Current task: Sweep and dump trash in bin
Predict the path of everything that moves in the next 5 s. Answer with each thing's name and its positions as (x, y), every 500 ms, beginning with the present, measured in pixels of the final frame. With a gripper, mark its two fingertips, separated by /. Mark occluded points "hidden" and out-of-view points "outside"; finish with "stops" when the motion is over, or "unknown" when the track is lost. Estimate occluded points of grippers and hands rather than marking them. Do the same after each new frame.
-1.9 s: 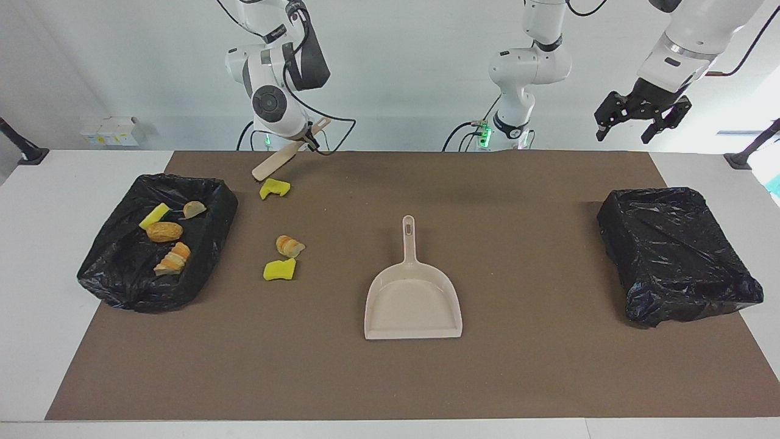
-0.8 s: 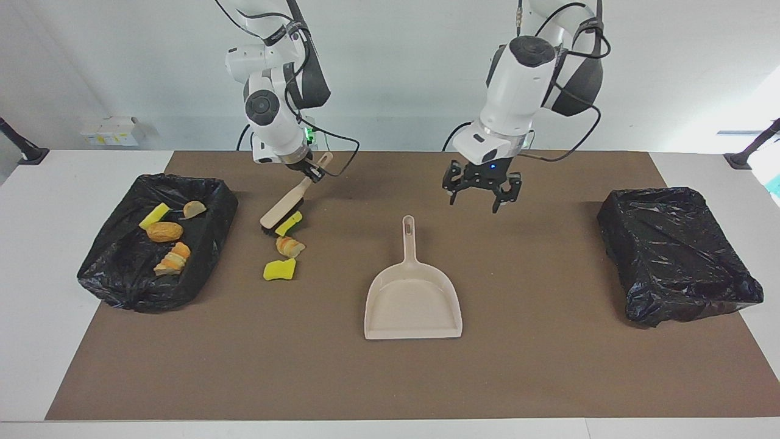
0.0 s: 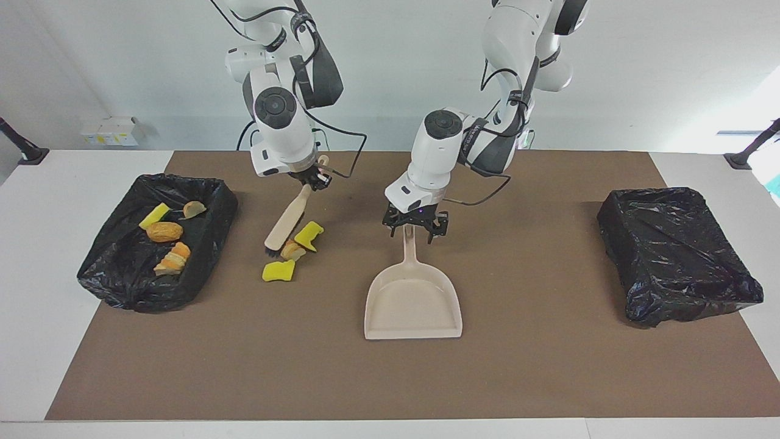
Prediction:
beige hand brush: (291, 215) (272, 226) (252, 238) (260, 240) (270, 240) (283, 238) (294, 237) (311, 237) (324, 237) (327, 237) (346, 237)
beige dustpan: (412, 295) (408, 295) (405, 295) (419, 302) (452, 296) (466, 275) (454, 261) (452, 262) (450, 261) (450, 259) (440, 254)
yellow-green sponge piece: (308, 234) (308, 234) (308, 234) (308, 234) (310, 234) (316, 232) (324, 229) (335, 227) (345, 226) (347, 226) (361, 221)
yellow-green sponge piece: (279, 271) (279, 271) (279, 271) (282, 270) (290, 268) (301, 266) (310, 265) (327, 266) (340, 266) (342, 266) (362, 266)
small bread piece: (291, 250) (291, 249) (291, 249) (292, 249) (294, 249) (303, 248) (312, 248) (329, 248) (342, 248) (345, 248) (363, 248)
robot's left gripper: (394, 236)/(427, 242) (401, 238)/(418, 242) (409, 239)/(421, 241) (454, 246)/(466, 251) (501, 236)/(512, 244) (533, 234)/(540, 244) (505, 234)/(511, 244) (492, 221)/(511, 246) (492, 230)/(499, 240) (494, 234)/(499, 243) (480, 231)/(485, 239)
robot's right gripper: (294, 190)/(303, 193) (255, 205)/(264, 207) (255, 208)/(264, 209) (264, 210)/(273, 210) (272, 209)/(281, 209) (290, 206)/(299, 207) (300, 206)/(308, 206) (321, 207)/(330, 208) (331, 206)/(339, 207) (331, 206)/(340, 207) (353, 207)/(361, 208)

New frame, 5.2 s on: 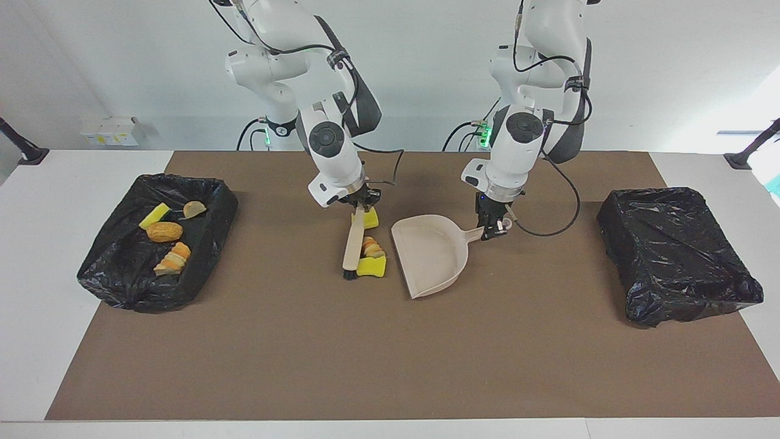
beige hand brush: (355, 238) (380, 231) (413, 216) (394, 203) (378, 193) (383, 202) (401, 203) (432, 194) (427, 187) (397, 182) (400, 181)
beige dustpan: (435, 251) (436, 251) (437, 252) (455, 247) (469, 242) (460, 233) (455, 228) (458, 230) (469, 238) (489, 245) (555, 246)
yellow-green sponge piece: (368, 218) (378, 211) (379, 212) (379, 213) (380, 214) (387, 220) (411, 223) (445, 224) (445, 233) (466, 241) (537, 248)
yellow-green sponge piece: (372, 266) (391, 263) (407, 260) (425, 257) (440, 254) (431, 244) (436, 238) (457, 241) (469, 249) (490, 255) (558, 257)
small bread piece: (372, 248) (390, 243) (424, 241) (438, 236) (449, 229) (439, 221) (439, 216) (448, 217) (454, 224) (470, 230) (531, 235)
robot's left gripper: (481, 231)/(485, 240) (482, 231)/(487, 240) (482, 231)/(487, 240) (508, 228)/(514, 237) (515, 215)/(520, 225) (501, 211)/(505, 220) (502, 211)/(505, 219) (505, 212)/(508, 221) (515, 214)/(521, 223) (528, 213)/(536, 221) (585, 204)/(596, 211)
robot's right gripper: (362, 206)/(370, 206) (390, 197)/(399, 197) (415, 185)/(424, 185) (409, 168)/(416, 171) (398, 170)/(403, 175) (400, 185)/(407, 188) (408, 180)/(416, 179) (434, 166)/(442, 164) (424, 153)/(433, 152) (394, 154)/(402, 154) (392, 153)/(401, 153)

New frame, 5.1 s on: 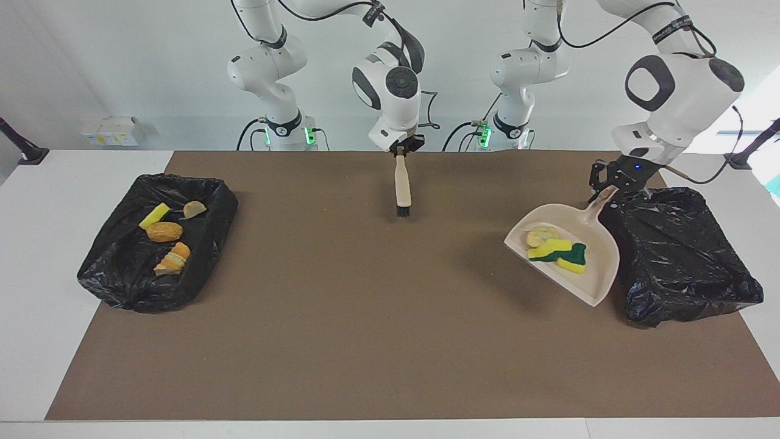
beige dustpan: (568, 246) (636, 243) (697, 223) (729, 213) (735, 218) (746, 219) (739, 223) (732, 223) (700, 236) (592, 249) (505, 259)
yellow-green sponge piece: (551, 250) (625, 250) (686, 233) (709, 228) (700, 242) (700, 259) stops
yellow-green sponge piece: (572, 257) (642, 254) (705, 232) (738, 223) (733, 231) (731, 236) (709, 245) (673, 260) stops
small bread piece: (544, 237) (612, 238) (671, 222) (695, 215) (673, 228) (649, 251) stops
robot's left gripper: (597, 201)/(608, 208) (668, 187)/(681, 192) (739, 158)/(753, 163) (769, 156)/outside outside outside outside (779, 157)/outside (700, 176)/(718, 180) (570, 191)/(584, 195) (481, 206)/(494, 209)
robot's right gripper: (397, 156)/(405, 156) (395, 161)/(409, 161) (374, 152)/(405, 152) (344, 155)/(380, 153) (267, 165)/(309, 159) (204, 169)/(249, 165) (182, 165)/(226, 167) (186, 161)/(229, 163) stops

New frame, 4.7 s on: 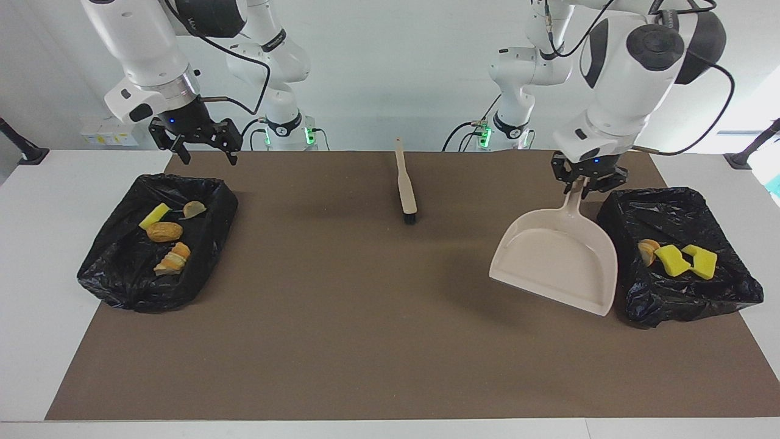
beige dustpan: (557, 254) (480, 262) (418, 288) (411, 290) stops
robot's left gripper: (541, 194)/(555, 198) (453, 218)/(465, 220) (417, 234)/(429, 236) (409, 239)/(420, 240) (405, 245)/(417, 246) (410, 249)/(438, 249) (464, 246)/(500, 245) (534, 214)/(574, 217) (576, 183)/(617, 186) (602, 130)/(646, 131) (603, 130)/(648, 130)

